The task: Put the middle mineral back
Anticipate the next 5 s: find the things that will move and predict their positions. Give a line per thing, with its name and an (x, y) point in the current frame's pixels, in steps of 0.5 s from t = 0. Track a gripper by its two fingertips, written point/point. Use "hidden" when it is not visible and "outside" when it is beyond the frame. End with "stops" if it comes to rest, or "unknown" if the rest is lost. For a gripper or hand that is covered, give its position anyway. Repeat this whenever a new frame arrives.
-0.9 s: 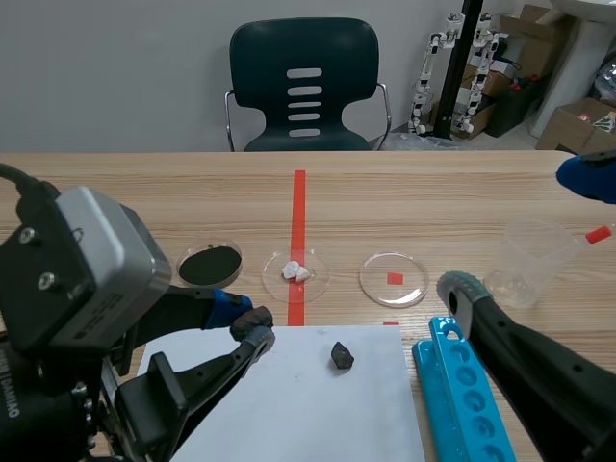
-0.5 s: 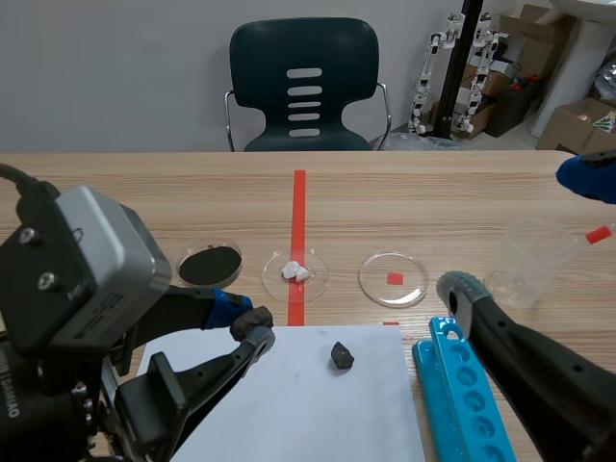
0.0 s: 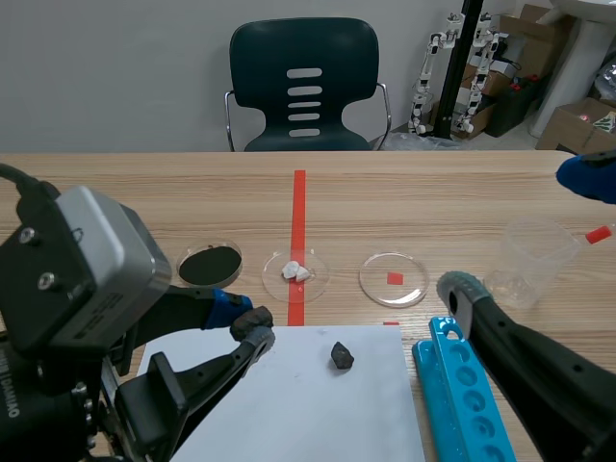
dark mineral rock: (251, 323) (248, 328) (240, 337) (231, 345) (229, 350) (253, 339) (267, 341) stops
robot's left gripper: (245, 313)/(256, 327) (243, 317)/(254, 331) (240, 324)/(250, 338) (217, 340)/(227, 352) (230, 344)/(239, 352) (263, 330)/(273, 335) (265, 339)/(274, 343) (261, 339)/(270, 343) (254, 340)/(276, 348) (239, 334)/(292, 355) (231, 322)/(291, 351)

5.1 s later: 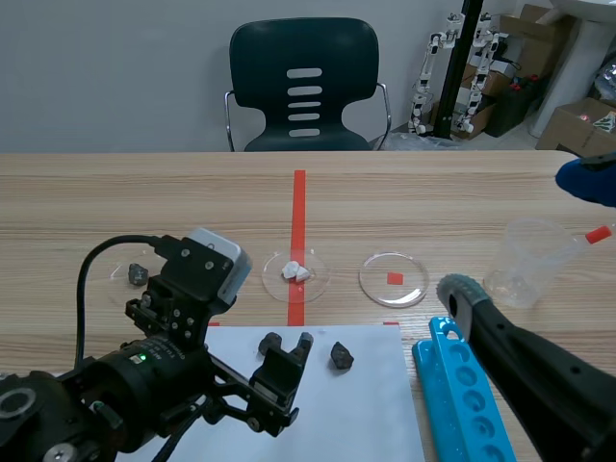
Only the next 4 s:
robot's left gripper: (233, 304)/(296, 335) (174, 288)/(242, 329) (108, 259)/(183, 309) (110, 248)/(187, 300) stops

